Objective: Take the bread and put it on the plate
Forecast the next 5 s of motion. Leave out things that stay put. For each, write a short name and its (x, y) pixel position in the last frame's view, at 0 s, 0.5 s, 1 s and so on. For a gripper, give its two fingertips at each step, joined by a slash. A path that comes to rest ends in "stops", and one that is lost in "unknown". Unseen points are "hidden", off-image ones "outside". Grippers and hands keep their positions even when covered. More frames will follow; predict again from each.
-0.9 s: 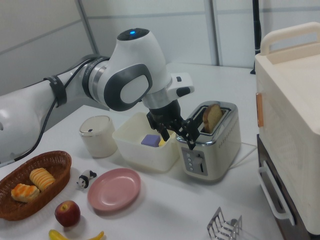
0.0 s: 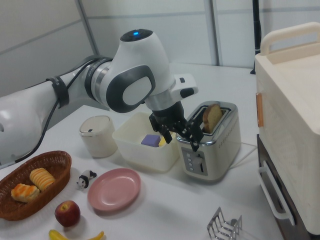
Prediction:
slice of bread: (213, 124) (213, 124) (213, 124) (213, 124) (213, 124) (213, 124) (213, 124) (213, 124) (213, 122) (213, 117) (214, 113)
gripper: (196, 149)/(171, 142) (194, 148)/(170, 141) (200, 139)/(175, 133) (206, 129)/(184, 120) (212, 121)/(192, 111) (215, 120)/(195, 110) (212, 124)/(195, 116) (209, 122)/(205, 120) (208, 120)/(206, 119) (208, 115)/(206, 114) (207, 108)/(205, 107)

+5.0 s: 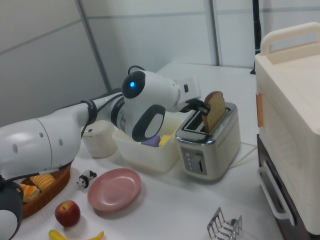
slice of bread: (214, 113) (214, 91) (205, 77) (177, 104) (148, 134) (127, 158) (124, 166) (121, 175) (119, 179) stops
gripper: (207, 108)/(205, 107) (205, 86)/(203, 85) (197, 69)/(195, 68) (168, 99)/(166, 98) (140, 129)/(137, 128) (125, 148)/(123, 147) (124, 165)/(122, 164) (119, 168)/(112, 166) (122, 167)/(100, 163) (139, 153)/(117, 149) (161, 154)/(139, 148)

